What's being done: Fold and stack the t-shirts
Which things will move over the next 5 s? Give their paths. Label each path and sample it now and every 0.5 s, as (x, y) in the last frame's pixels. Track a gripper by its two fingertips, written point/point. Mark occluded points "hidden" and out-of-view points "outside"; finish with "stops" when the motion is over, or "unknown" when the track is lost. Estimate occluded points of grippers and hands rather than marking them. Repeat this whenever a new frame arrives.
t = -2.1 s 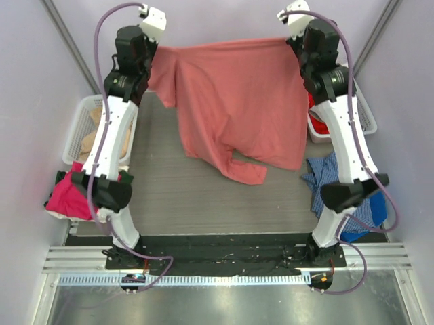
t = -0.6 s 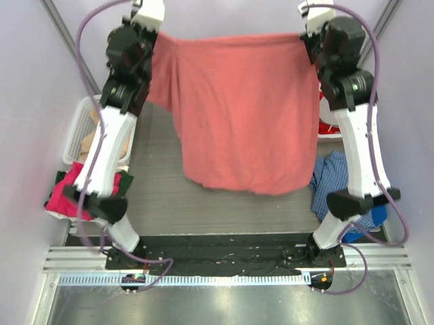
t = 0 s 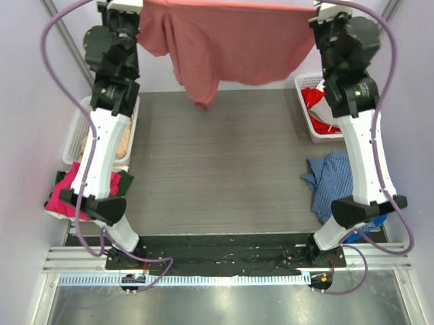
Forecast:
salmon pink t-shirt: (222, 44) (227, 86) (232, 80) (230, 48) (228, 76) (226, 86) (224, 73) (228, 72) (235, 107) (234, 122) (232, 101)
robot's left gripper: outside (108, 7)/(108, 7) outside outside (90, 2)/(90, 2) (132, 56)/(132, 56) (126, 5)/(126, 5) (118, 15)/(118, 15) (113, 61)/(113, 61) (124, 120)/(124, 120) (138, 52)/(138, 52)
robot's right gripper: (331, 12)/(331, 12) (345, 26)/(345, 26) (336, 17)/(336, 17) (328, 2)/(328, 2) (351, 20)/(351, 20) (314, 70)/(314, 70) (326, 10)/(326, 10) (328, 27)/(328, 27) (333, 62)/(333, 62) (322, 100)/(322, 100) (308, 57)/(308, 57)

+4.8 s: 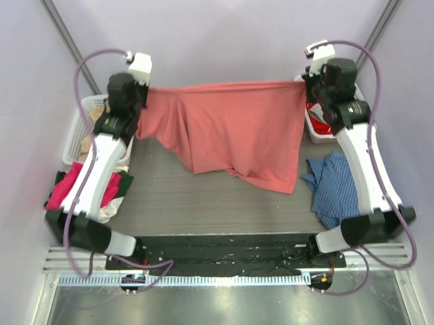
salmon pink t-shirt: (234, 129) (227, 72) (226, 48) (231, 55) (227, 64) (226, 71) (226, 78) (227, 94) (233, 130) (233, 147) (232, 159)
robot's left gripper: (136, 88)/(136, 88) (125, 9)/(125, 9) outside outside outside outside outside (141, 77)/(141, 77) (149, 120)/(149, 120) (150, 175)/(150, 175) (154, 196)/(155, 196)
robot's right gripper: (311, 85)/(311, 85) (321, 23)/(321, 23) outside outside outside outside (337, 1)/(337, 1) (316, 77)/(316, 77) (324, 113)/(324, 113) (312, 159)/(312, 159) (307, 185)/(307, 185)

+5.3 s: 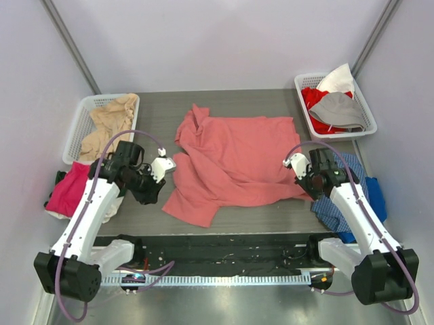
robot's left gripper: (154, 197)/(157, 201) (157, 172)/(166, 182) (163, 110)/(180, 119) (164, 111)/(180, 120) (164, 119)/(180, 128) (166, 119)/(180, 129) (156, 109)/(170, 120) (149, 108)/(165, 118) (161, 110)/(177, 119) (175, 122)/(181, 126) (177, 124)/(177, 124)
robot's right gripper: (311, 194)/(312, 193) (300, 197)/(316, 181) (289, 150)/(309, 138) (286, 139)/(306, 129) (285, 140)/(304, 130) (284, 141)/(304, 131) (284, 143)/(303, 133) (283, 145)/(303, 135) (281, 148)/(300, 137) stops

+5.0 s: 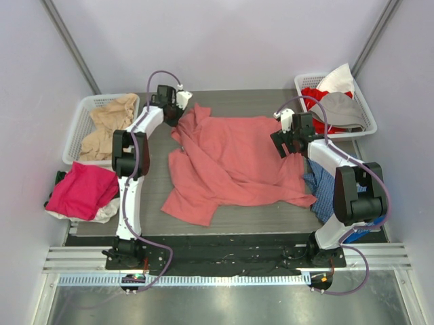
salmon pink t-shirt: (231, 164) (224, 159) (222, 158) stops
robot's left gripper: (177, 124)/(177, 124) (164, 121)/(164, 121) (157, 124)/(158, 124) (161, 86)/(173, 94) (180, 108)/(189, 114) (182, 99)/(191, 105) (187, 101)/(191, 104) (191, 104)/(191, 104) (184, 104)/(184, 104) (174, 103)/(174, 103) (167, 103)/(167, 103)

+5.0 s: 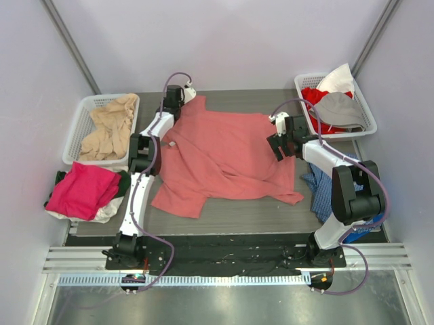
robot's left gripper: (166, 103)/(166, 103) (152, 94)/(168, 105) (154, 124)/(170, 140) (164, 162)/(177, 180) (167, 166)/(179, 183) (163, 171)/(175, 189) (159, 187)/(171, 206) (157, 171)/(171, 191) (147, 167)/(161, 185) (157, 158)/(169, 176) (161, 158)/(173, 177)
robot's right gripper: (279, 154)/(296, 145) (277, 147)/(295, 136) (273, 160)/(290, 148) (269, 161)/(285, 148) (270, 165)/(287, 152) (271, 167)/(288, 154) (269, 165)/(285, 151) (269, 164)/(284, 150) (270, 168)/(285, 154) stops

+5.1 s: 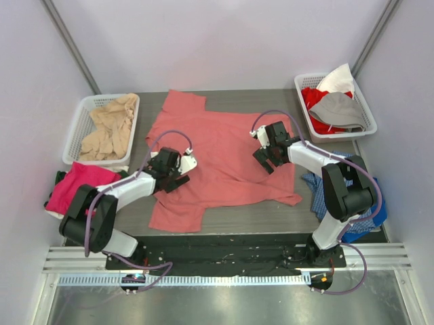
robot's left gripper: (157, 164)/(169, 182) (149, 168)/(161, 186) (152, 144)/(170, 160) (158, 145)/(175, 160) (159, 144)/(176, 159) (160, 143)/(177, 158) (159, 146)/(176, 162) stops
robot's right gripper: (270, 168)/(286, 154) (270, 167)/(286, 153) (278, 178)/(292, 162) (295, 204)/(302, 192) (294, 204)/(300, 193) (296, 202)/(301, 193) (291, 200)/(296, 192) (291, 197)/(296, 188) (294, 197)/(299, 189) (293, 201)/(298, 194) (296, 199)/(296, 199)

